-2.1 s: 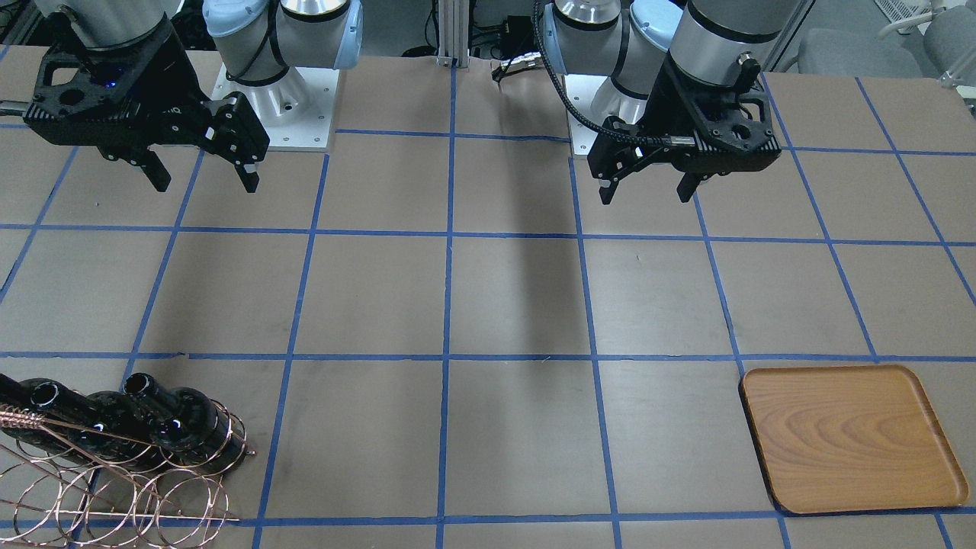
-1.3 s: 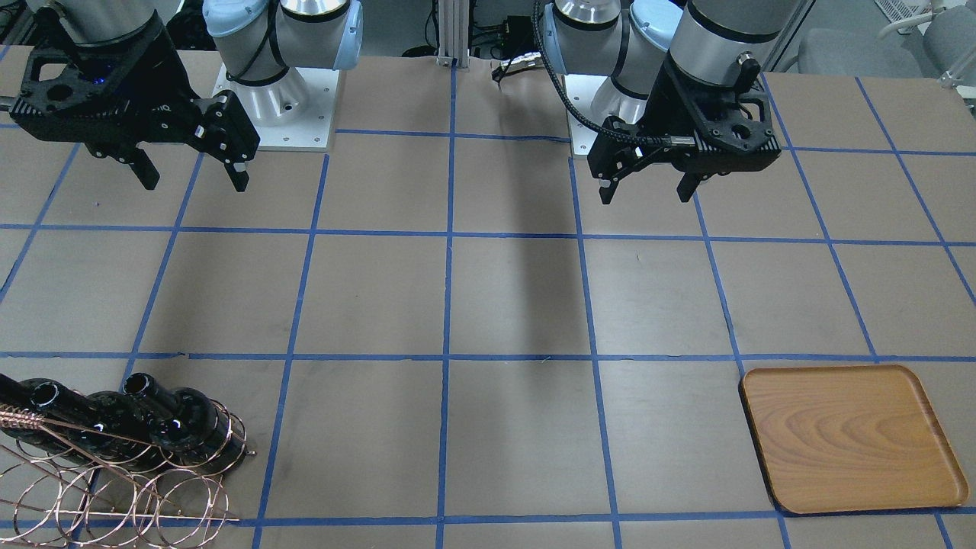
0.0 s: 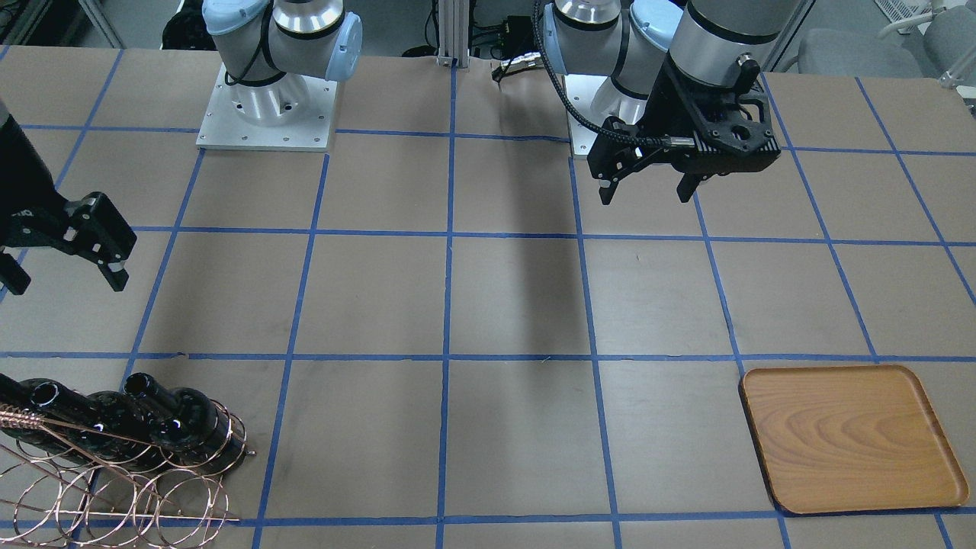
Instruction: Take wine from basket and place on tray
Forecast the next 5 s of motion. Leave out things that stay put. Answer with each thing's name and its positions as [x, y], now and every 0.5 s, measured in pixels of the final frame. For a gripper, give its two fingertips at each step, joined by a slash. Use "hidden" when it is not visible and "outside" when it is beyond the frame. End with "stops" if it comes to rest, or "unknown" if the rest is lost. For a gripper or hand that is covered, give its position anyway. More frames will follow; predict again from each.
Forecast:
dark wine bottle: [102, 421] [102, 421] [102, 421] [102, 421] [102, 421] [102, 420] [99, 416] [92, 408] [84, 383] [181, 345] [279, 307]
robot's right gripper: [120, 279]/[25, 280] [94, 338]/[9, 343] [94, 369]/[21, 374] [90, 391]/[26, 396] [88, 397]/[32, 401] [85, 401]/[37, 405] [85, 402]/[55, 405] [64, 395]/[31, 398] [34, 348]/outside [69, 223]/[33, 226] [211, 201]/[180, 202]

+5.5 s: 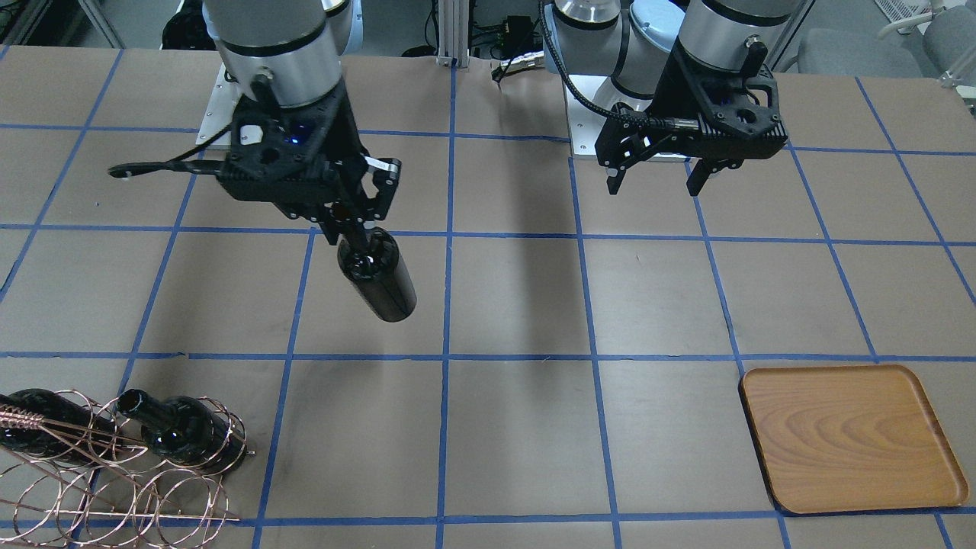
dark wine bottle: [374, 270] [446, 287] [480, 295] [487, 297] [494, 299] stops
robot's left gripper: [689, 186]/[615, 184] [687, 185]/[613, 184] [687, 184]/[614, 182] [692, 182]/[618, 182] [692, 182]/[618, 181] [692, 181]/[618, 182] [660, 183]/[589, 188] [559, 183]/[490, 186] [533, 229]/[466, 231] [541, 241]/[482, 244] [533, 245]/[492, 248]
robot's right gripper: [364, 238]/[336, 236] [460, 263]/[435, 260] [486, 265]/[463, 261] [493, 270]/[471, 266] [497, 271]/[469, 266] [492, 257]/[423, 247] [360, 269]/[281, 258] [277, 259]/[193, 246] [245, 254]/[159, 247] [250, 240]/[163, 245] [255, 234]/[170, 241]

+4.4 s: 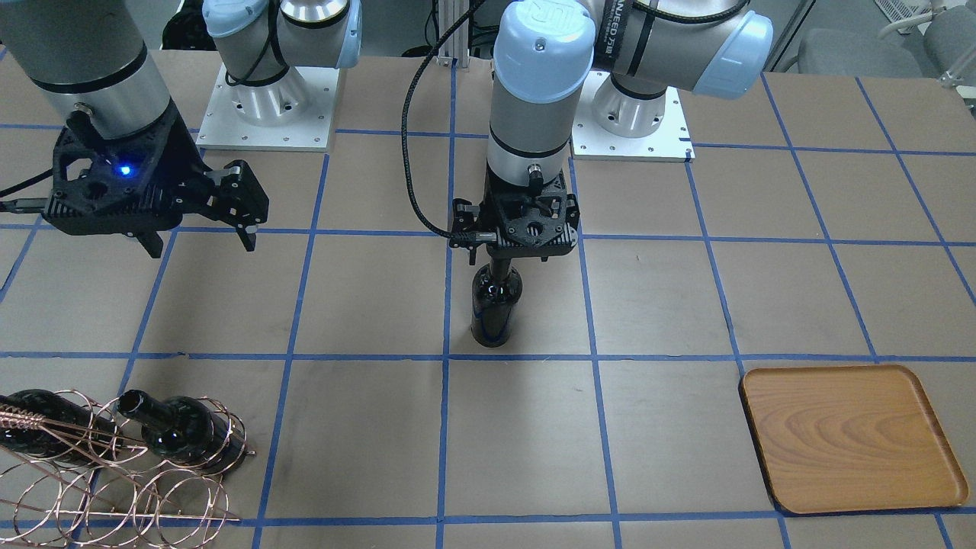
dark wine bottle: [494, 299] [496, 299] [498, 299] [513, 309] [633, 325] [746, 343] [799, 364] [851, 385] [866, 396] stops
robot's left gripper: [541, 240]/[477, 243] [535, 244]/[490, 247] [522, 249]/[498, 251] [533, 254]/[509, 255] [638, 279]/[613, 279] [819, 298]/[794, 299] [916, 323]/[891, 325] [930, 352]/[905, 354] [923, 366]/[899, 367] [937, 361]/[892, 364] [937, 322]/[867, 329]
robot's right gripper: [249, 243]/[162, 246] [253, 236]/[168, 242] [256, 230]/[171, 238] [259, 229]/[174, 237] [259, 230]/[175, 238] [259, 231]/[174, 239] [258, 232]/[174, 240] [254, 230]/[169, 237] [247, 225]/[161, 229] [252, 225]/[166, 231] [259, 219]/[173, 226]

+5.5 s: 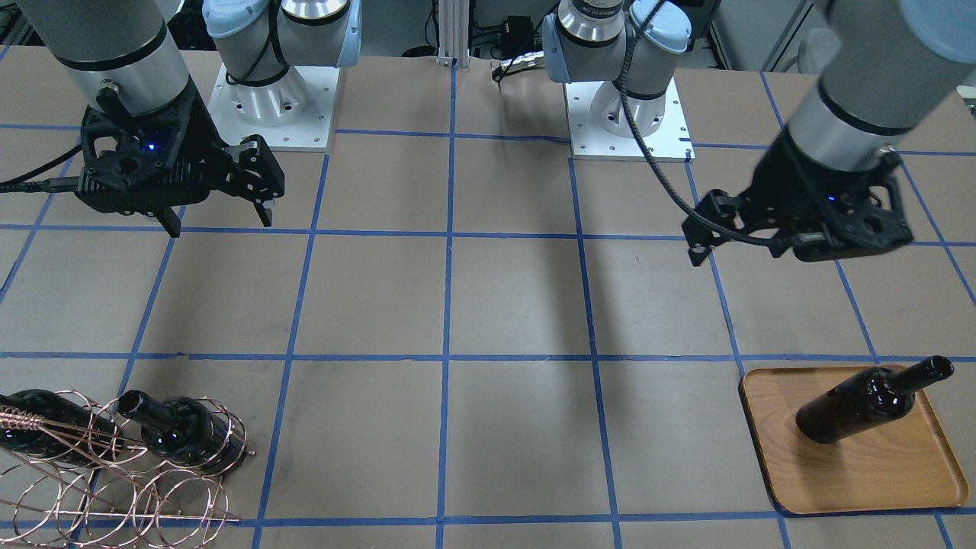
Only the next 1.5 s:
robot's left gripper: [774, 252]/[700, 260] [690, 200]/[616, 204] [691, 182]/[615, 186] [689, 180]/[614, 182]

